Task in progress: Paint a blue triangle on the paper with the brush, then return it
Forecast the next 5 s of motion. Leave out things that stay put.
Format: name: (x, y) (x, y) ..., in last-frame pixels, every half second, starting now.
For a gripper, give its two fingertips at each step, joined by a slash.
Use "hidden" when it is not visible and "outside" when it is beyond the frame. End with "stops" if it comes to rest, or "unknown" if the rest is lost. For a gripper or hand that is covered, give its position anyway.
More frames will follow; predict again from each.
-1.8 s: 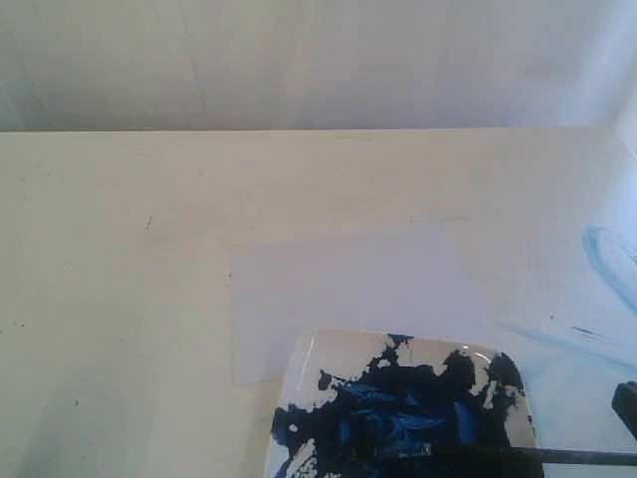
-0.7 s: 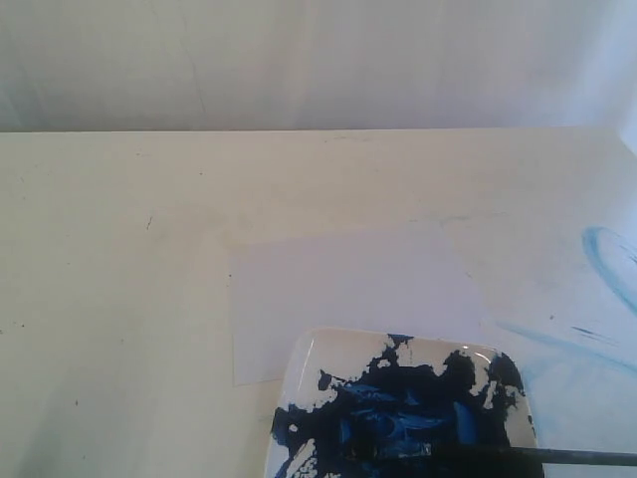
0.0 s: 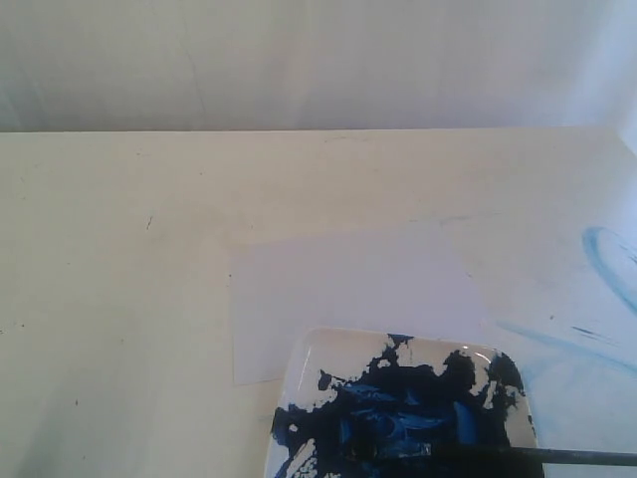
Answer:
robot's right gripper: outside (525, 252)/(525, 252) outside outside (626, 447)/(626, 447) (602, 419)/(606, 422) (571, 422)/outside (589, 422)/outside (602, 419)/outside (610, 401)/(622, 468) (609, 410)/(623, 476)

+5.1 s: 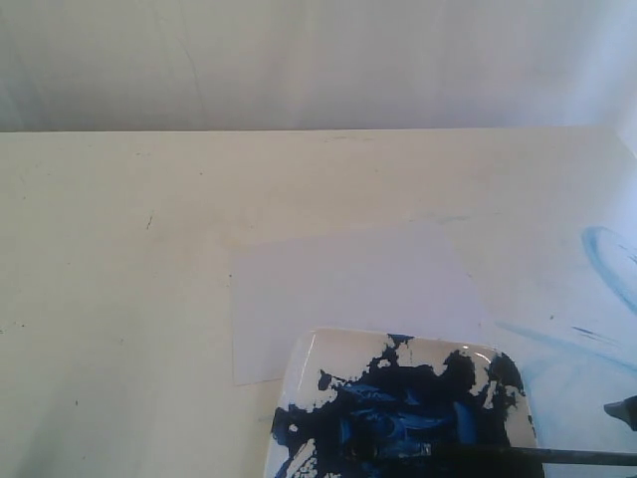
black paintbrush: (504, 455) (504, 454) (504, 454) (504, 453) (504, 452) (504, 452) (504, 452) (504, 452) (504, 452) (508, 455) (518, 365)
robot's right gripper: (610, 406)/(624, 471) (614, 402)/(625, 458) (614, 405)/(625, 460) (616, 404)/(625, 454) (616, 405)/(625, 455) (616, 405)/(625, 455) (616, 406)/(625, 455) (616, 412)/(623, 459) (616, 426)/(621, 467) (620, 435)/(621, 447) outside

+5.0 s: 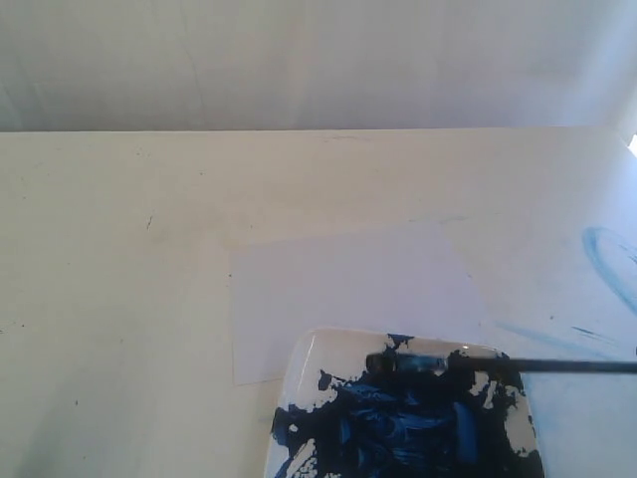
black paintbrush: (518, 365) (513, 240) (545, 209) (544, 271) (546, 284) (555, 285) (559, 260) (564, 235) (525, 165) (475, 85) (495, 65)
robot's right gripper: outside (597, 141)/(603, 148) (575, 96)/(585, 98) (538, 185)/(549, 184) (536, 200)/(547, 199) (543, 202)/(555, 201) (549, 185)/(561, 184) (554, 168)/(566, 167) (515, 5)/(526, 6) outside outside

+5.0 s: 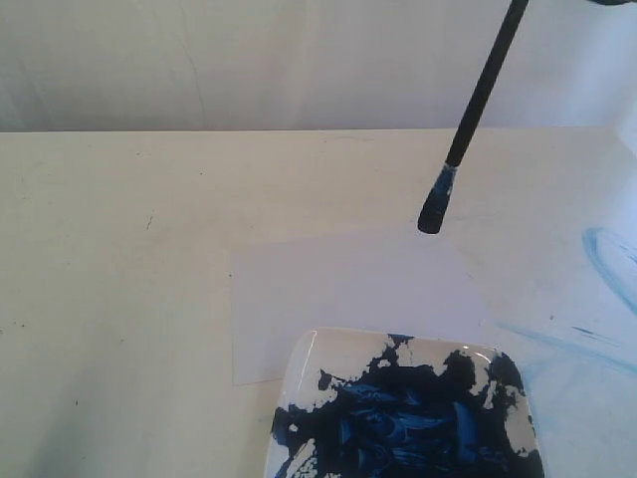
black paintbrush: (495, 65) (506, 57) (468, 72) (431, 87) (394, 102) (388, 94) (381, 87) (373, 98) (369, 130) (358, 139) (359, 140)
robot's left gripper: outside outside outside (177, 191)/(179, 190) (243, 300)/(245, 300) (243, 318)/(245, 318) stops
robot's right gripper: outside outside outside outside (390, 6)/(400, 7) (366, 21)/(376, 22) (346, 33)/(355, 34) (375, 10)/(385, 12) (375, 37)/(385, 39) (360, 55)/(369, 57) (358, 65)/(368, 66)

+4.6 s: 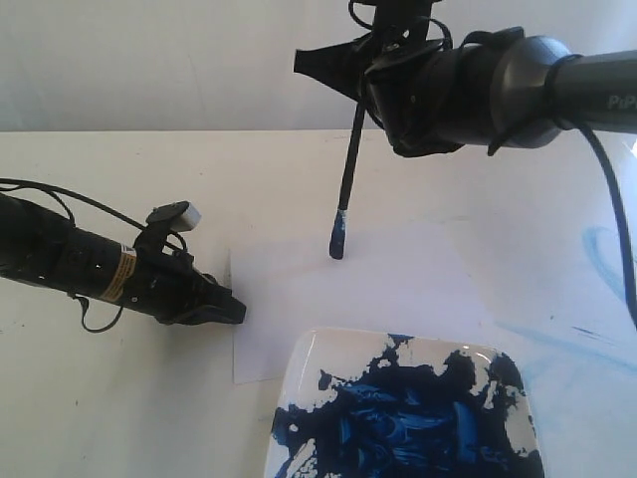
black paintbrush: (355, 140) (360, 140) (364, 139) (360, 134) (354, 141) (365, 141) (390, 136) (357, 132) (342, 134) (347, 133) (354, 130)
robot's right gripper: (359, 62)/(368, 63) (358, 65)/(368, 66) (362, 63)/(371, 64) (363, 56)/(373, 57) (352, 66)/(361, 67) (362, 62)/(371, 62) (383, 55)/(393, 55) (342, 59)/(351, 60) (333, 65)/(342, 65) (337, 62)/(346, 62) (344, 59)/(353, 59)

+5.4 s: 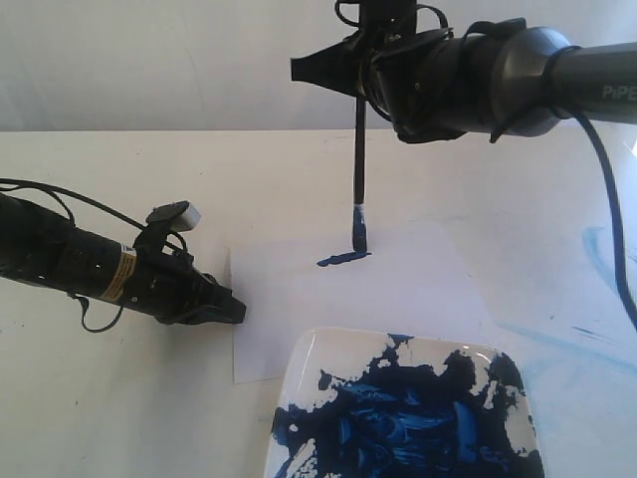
black paintbrush: (360, 128) (360, 129) (340, 131) (349, 132) (364, 130) (376, 127) (343, 85) (339, 104) (339, 103) (335, 79) (326, 38)
robot's right gripper: (350, 57)/(359, 56) (357, 57)/(367, 56) (329, 65)/(338, 65) (337, 64)/(346, 64) (345, 61)/(354, 60) (356, 59)/(365, 57) outside (325, 10)/(333, 12) (333, 10)/(341, 14) outside outside

